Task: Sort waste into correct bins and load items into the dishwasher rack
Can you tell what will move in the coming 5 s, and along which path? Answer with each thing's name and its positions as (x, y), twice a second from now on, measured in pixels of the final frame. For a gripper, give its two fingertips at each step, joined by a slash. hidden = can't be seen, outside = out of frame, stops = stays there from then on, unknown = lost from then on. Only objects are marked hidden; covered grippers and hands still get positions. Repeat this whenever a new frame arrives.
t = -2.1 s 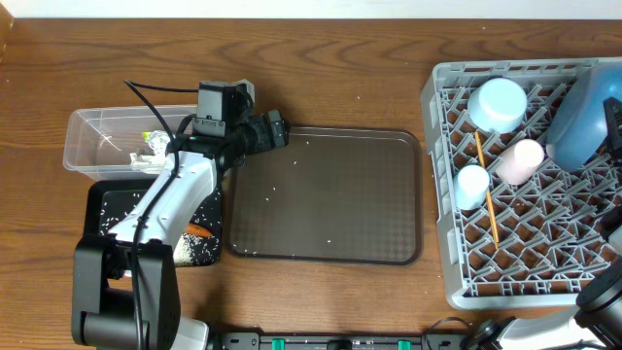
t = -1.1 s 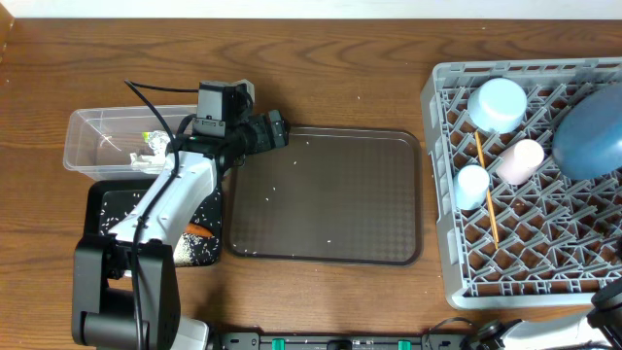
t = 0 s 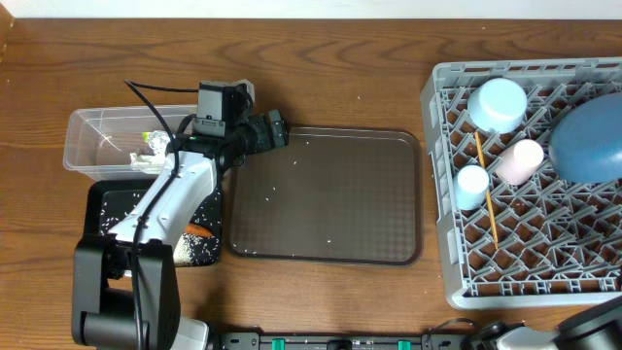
blue plate: (599, 138) (547, 130) (524, 125) (519, 123) (518, 123) (518, 123) (518, 123) (519, 122) (534, 119) (577, 117) (581, 117)
robot's right gripper: outside outside (620, 132)/(608, 145) (571, 110)/(560, 124) (519, 88)/(524, 116) (472, 68)/(528, 76) (435, 103)/(488, 98) (441, 121)/(463, 119) (486, 103)/(486, 103) (609, 105)/(609, 105) (583, 111)/(583, 111)

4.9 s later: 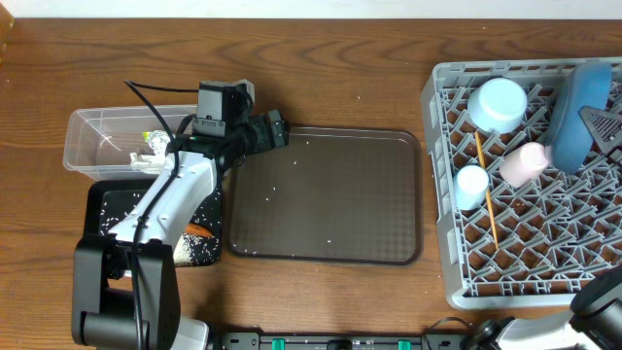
blue plate: (579, 118) (585, 116) (610, 144) (606, 160) (603, 176) stops
robot's right gripper: (584, 110)/(584, 110) (601, 115)/(601, 115) outside outside outside (602, 166)/(580, 195) (454, 152)/(476, 160) (413, 145)/(469, 137) (384, 157)/(439, 141) stops

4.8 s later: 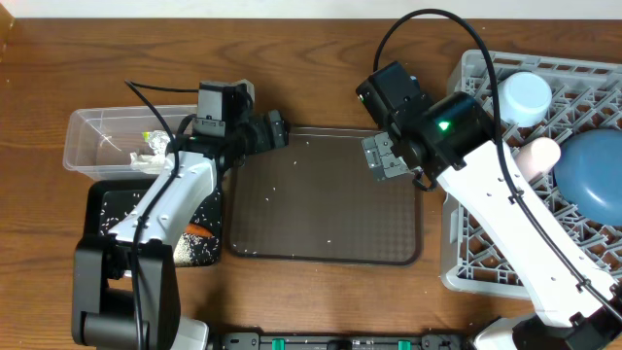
robot's right gripper: (384, 156)/(440, 140) (384, 156)/(440, 140) (375, 147)/(430, 132) (429, 127)/(429, 127) (445, 124)/(472, 130) (450, 124)/(472, 129) (447, 130)/(469, 133) (453, 137)/(472, 139) (456, 138)/(459, 138) (455, 141)/(458, 140) (453, 143)/(456, 143)

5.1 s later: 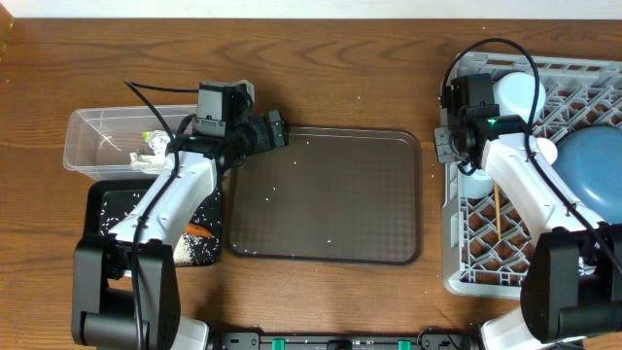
blue plate: (601, 173) (598, 167) (594, 162) (589, 156) (587, 158) (585, 162) (586, 164) (588, 165) stops
grey dishwasher rack: (545, 178) (543, 175) (539, 171) (535, 167) (533, 168) (532, 171) (532, 173) (532, 174) stops
robot's right gripper: (452, 143)/(455, 143) (449, 144)/(452, 143) (443, 143)/(446, 142) (438, 144)/(440, 143) (437, 142)/(439, 142) (435, 144)/(437, 144) (437, 146)/(438, 146) (438, 146)/(440, 146) (437, 152)/(463, 153) (435, 147)/(466, 149) (441, 106)/(494, 110)

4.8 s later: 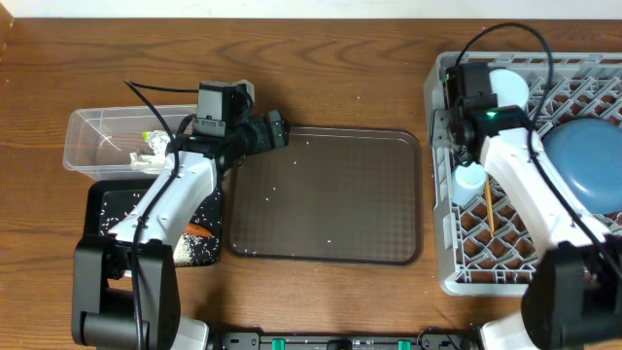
robot's right gripper: (441, 126)/(473, 128) (446, 99)/(501, 104) (446, 99)/(501, 104) (446, 99)/(501, 104) (446, 99)/(501, 104) (446, 99)/(501, 105) (459, 91)/(518, 98) (538, 115)/(614, 130) (541, 222)/(609, 236) (501, 187)/(557, 197) (459, 194)/(506, 200)

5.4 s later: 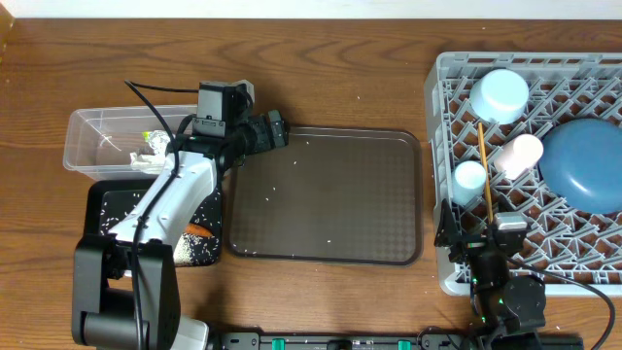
robot's left gripper: (249, 133)/(288, 124) (249, 133)/(288, 124) (249, 133)/(288, 124) (247, 125)/(286, 117) (216, 91)/(265, 93) (154, 143)/(219, 174) (149, 207)/(212, 242) (167, 247)/(223, 273) (158, 223)/(216, 251) (186, 185)/(237, 204) (190, 182)/(237, 193)

